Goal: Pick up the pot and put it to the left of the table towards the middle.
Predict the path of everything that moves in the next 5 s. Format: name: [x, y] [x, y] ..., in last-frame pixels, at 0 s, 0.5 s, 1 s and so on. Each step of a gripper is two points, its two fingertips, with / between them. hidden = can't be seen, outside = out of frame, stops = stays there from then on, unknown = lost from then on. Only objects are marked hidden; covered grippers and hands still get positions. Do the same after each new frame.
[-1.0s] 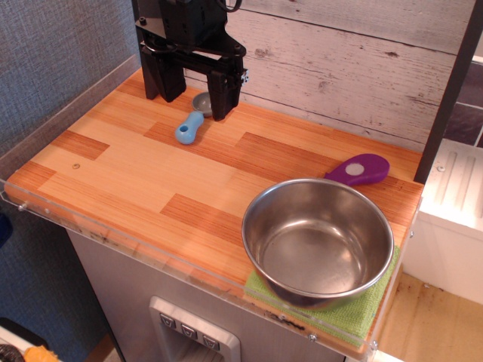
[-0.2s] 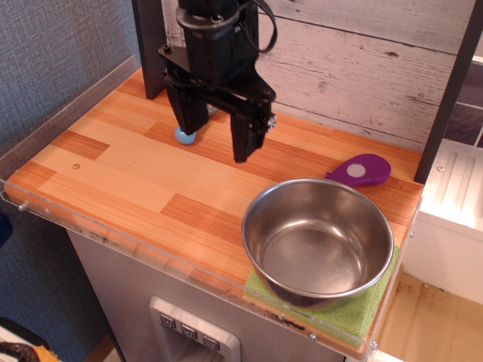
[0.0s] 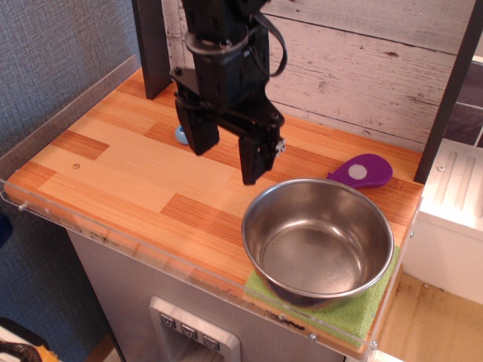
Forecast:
stainless steel pot: [318, 243] [325, 246] [333, 250] [292, 183] [252, 115] [154, 118] [78, 127] [100, 131] [108, 135] stops
black robot gripper: [200, 154]/[250, 183] [232, 194]/[266, 215] [264, 234]/[283, 247] [222, 173]/[238, 182] [180, 112]/[192, 117] [92, 116]/[103, 121] [26, 127]/[35, 133] [46, 132]/[57, 137] [54, 134]/[69, 140] [36, 126]/[75, 132] [42, 101]/[97, 111]

